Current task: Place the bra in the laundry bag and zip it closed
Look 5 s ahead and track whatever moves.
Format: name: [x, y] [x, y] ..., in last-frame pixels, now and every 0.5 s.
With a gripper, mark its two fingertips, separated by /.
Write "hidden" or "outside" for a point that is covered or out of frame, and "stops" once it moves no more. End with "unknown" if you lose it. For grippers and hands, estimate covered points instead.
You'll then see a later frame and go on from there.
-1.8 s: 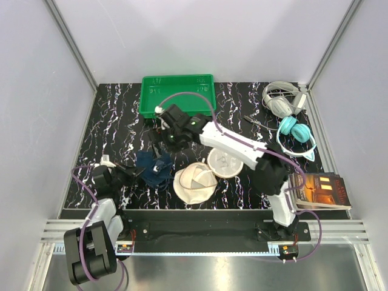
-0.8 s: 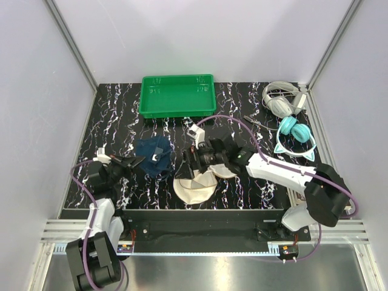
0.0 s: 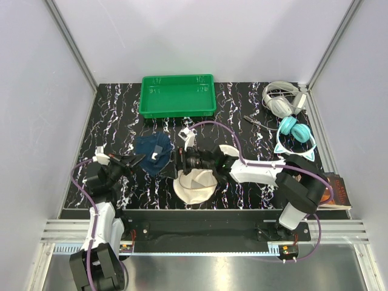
dark blue bra: [153, 154] [154, 156] [155, 157] [173, 155] [218, 150] [215, 162] [212, 169] [213, 173] [210, 174] [204, 170] [200, 169]
white mesh laundry bag: [207, 175] [207, 175] [207, 175] [207, 175] [207, 175] [207, 175] [207, 175] [206, 174] [205, 173] [198, 168] [196, 169]
robot's left gripper: [144, 154]/[144, 154] [145, 155]/[145, 155] [147, 157]/[147, 157] [148, 160]/[153, 152] [176, 167]/[183, 165] [176, 179]/[185, 176] [179, 181]/[185, 179] [185, 170]/[185, 170] [197, 168]/[197, 168] [195, 172]/[197, 172] [165, 159]/[174, 156]
robot's right gripper: [160, 173]/[170, 167] [152, 160]/[164, 158] [153, 154]/[160, 154] [176, 151]/[177, 151] [221, 146]/[222, 146] [218, 159]/[219, 159] [212, 168]/[213, 168] [215, 172]/[216, 172] [206, 172]/[207, 172] [198, 167]/[199, 167] [197, 166]/[198, 167]

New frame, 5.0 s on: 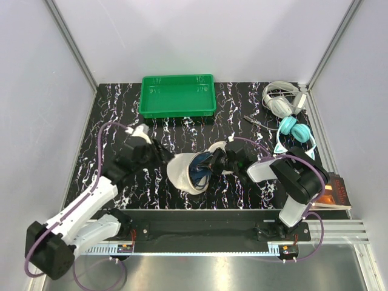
dark blue bra: [199, 169] [197, 168] [191, 166] [193, 168] [194, 169] [195, 168] [195, 168] [196, 171] [197, 169] [193, 167] [196, 170]
white mesh laundry bag: [196, 169] [198, 167] [203, 159] [203, 159] [202, 159] [202, 159] [203, 159] [206, 162] stops
robot's left gripper: [165, 159]/[173, 156] [166, 171]/[169, 170] [179, 173]/[181, 172] [165, 173]/[171, 170] [180, 163]/[184, 162] [198, 161]/[200, 161] [198, 163]/[200, 163] [196, 166]/[197, 166] [198, 163]/[199, 163] [194, 162]/[195, 162] [187, 149]/[204, 154]
robot's right gripper: [197, 166]/[198, 167] [195, 165]/[196, 165] [186, 164]/[186, 164] [186, 163]/[191, 166] [187, 162]/[203, 167] [223, 151]/[236, 158] [222, 152]/[232, 158] [234, 156]/[234, 156] [223, 154]/[223, 154] [232, 151]/[232, 151] [235, 153]/[235, 153]

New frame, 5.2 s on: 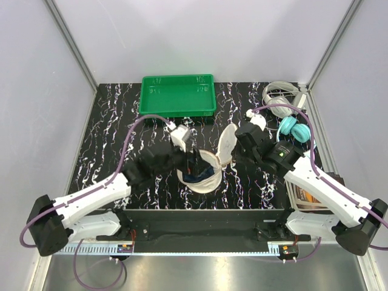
white mesh laundry bag: [207, 161] [207, 162] [207, 164] [203, 165] [191, 165] [191, 168] [191, 170] [191, 172] [191, 173] [195, 172] [197, 169]
robot's left gripper: [194, 155]/[210, 164] [213, 153]/[231, 165] [216, 152]/[216, 152] [204, 162]/[204, 162] [189, 157]/[189, 157] [186, 161]/[186, 161] [186, 162]/[186, 162] [185, 166]/[185, 166] [175, 170]/[186, 165] [180, 178]/[191, 179] [189, 172]/[198, 174]
robot's right gripper: [234, 153]/[234, 153] [231, 153]/[231, 153] [230, 151]/[240, 154] [216, 164]/[235, 168] [206, 162]/[220, 164] [201, 163]/[212, 170] [201, 167]/[207, 176] [196, 166]/[199, 172] [199, 168]/[199, 168] [203, 163]/[203, 163] [204, 160]/[204, 160]

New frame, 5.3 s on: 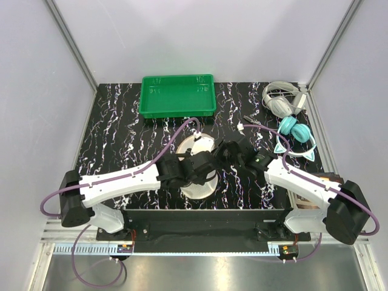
white mesh laundry bag: [198, 167] [198, 167] [198, 167] [198, 167] [198, 167] [198, 167] [198, 167] [198, 167] [198, 166] [202, 170] [203, 173]
robot's left gripper: [194, 170]/[202, 173] [192, 167]/[199, 169] [185, 170]/[189, 171] [176, 171]/[187, 173] [184, 172]/[189, 173] [186, 174]/[192, 174] [186, 175]/[191, 175] [189, 175]/[190, 175] [183, 177]/[183, 177] [195, 174]/[195, 174] [209, 185]/[209, 185]
robot's right gripper: [204, 158]/[204, 158] [204, 159]/[204, 159] [204, 159]/[204, 159] [204, 159]/[204, 159] [204, 160]/[204, 160] [204, 161]/[204, 161] [203, 161]/[203, 161] [203, 161]/[203, 161] [208, 157]/[208, 157] [210, 157]/[218, 162] [208, 171]/[212, 174]

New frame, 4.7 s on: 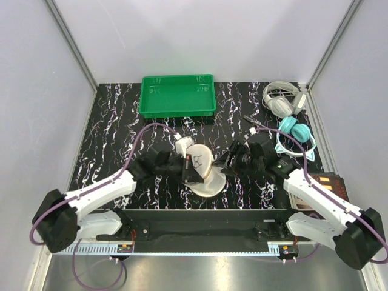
white mesh laundry bag: [204, 171] [203, 175] [204, 173] [209, 169] [219, 176] [222, 179] [222, 179] [219, 161] [212, 154] [213, 156] [208, 160]
robot's left gripper: [203, 180]/[203, 180] [209, 184]/[209, 184] [207, 183]/[207, 183] [188, 181]/[188, 181] [208, 179]/[208, 179] [207, 178]/[207, 178] [210, 181]/[210, 181] [185, 171]/[185, 171] [184, 172]/[194, 176] [199, 171]/[208, 175] [202, 167]/[202, 167]
robot's right gripper: [213, 164]/[221, 170] [209, 170]/[212, 173] [213, 171]/[213, 171] [212, 157]/[215, 158] [223, 175]/[238, 181] [229, 184]/[242, 196] [222, 175]/[226, 188] [227, 163]/[227, 163] [213, 151]/[213, 151] [213, 152]/[213, 152] [214, 154]/[214, 154]

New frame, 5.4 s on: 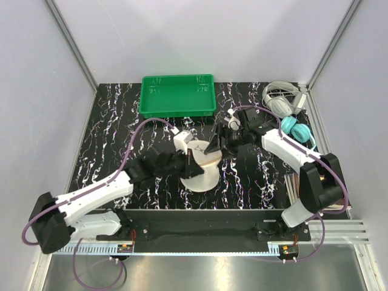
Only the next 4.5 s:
white mesh laundry bag: [201, 165] [207, 173] [215, 173] [202, 159] [189, 161] [192, 164] [199, 167] [200, 167] stops
robot's left gripper: [203, 171]/[203, 171] [212, 176]/[213, 176] [217, 181]/[217, 181] [197, 163]/[197, 163] [181, 165]/[181, 165] [190, 172]/[190, 172] [202, 177]/[202, 177] [202, 176]/[206, 177] [191, 174]/[197, 175] [195, 179]/[199, 179]
robot's right gripper: [205, 153]/[216, 158] [224, 164]/[237, 175] [222, 167]/[223, 171] [207, 155]/[207, 155] [212, 150]/[218, 156] [214, 166]/[223, 175] [208, 162]/[212, 172] [204, 166]/[204, 166] stops

